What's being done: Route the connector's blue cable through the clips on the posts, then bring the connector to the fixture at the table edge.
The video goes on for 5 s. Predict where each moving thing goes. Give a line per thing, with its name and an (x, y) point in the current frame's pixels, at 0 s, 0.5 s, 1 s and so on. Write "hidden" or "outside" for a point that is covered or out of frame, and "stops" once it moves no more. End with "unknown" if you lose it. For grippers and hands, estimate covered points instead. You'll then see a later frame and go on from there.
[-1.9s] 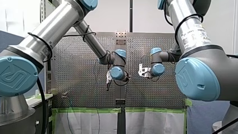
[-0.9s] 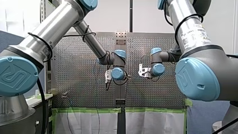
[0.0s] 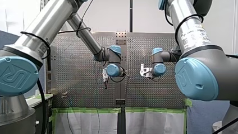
thin blue cable: (97, 90) (97, 90) (97, 89) (98, 89) (98, 89) (99, 87) (100, 83) (101, 81) stops
robot's left gripper: (123, 73) (122, 69) (117, 65) (112, 62) (109, 72) (104, 80) (98, 86) (97, 83) stops
robot's right gripper: (150, 75) (152, 75) (153, 75) (152, 75) (153, 75) (158, 69) (166, 58) (174, 52) (183, 55) (183, 58) (180, 57)

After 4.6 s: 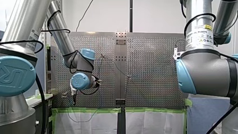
robot's right gripper: (182, 57) (180, 58) (179, 57) (179, 57) (178, 57) stops

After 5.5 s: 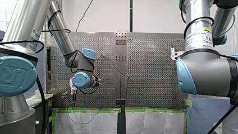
robot's left gripper: (96, 82) (96, 82) (96, 82) (96, 82) (95, 82) (95, 82) (95, 82) (95, 82) (98, 78) (101, 75) (101, 75)
robot's right gripper: (176, 56) (178, 56) (180, 56) (185, 58) (189, 59) (191, 55) (185, 57) (178, 57) (169, 62) (160, 66) (154, 72)

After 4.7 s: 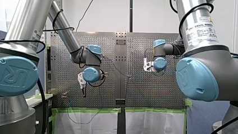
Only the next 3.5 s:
robot's left gripper: (101, 75) (100, 76) (99, 76) (97, 81) stops
robot's right gripper: (157, 68) (151, 75) (139, 81) (128, 81) stops

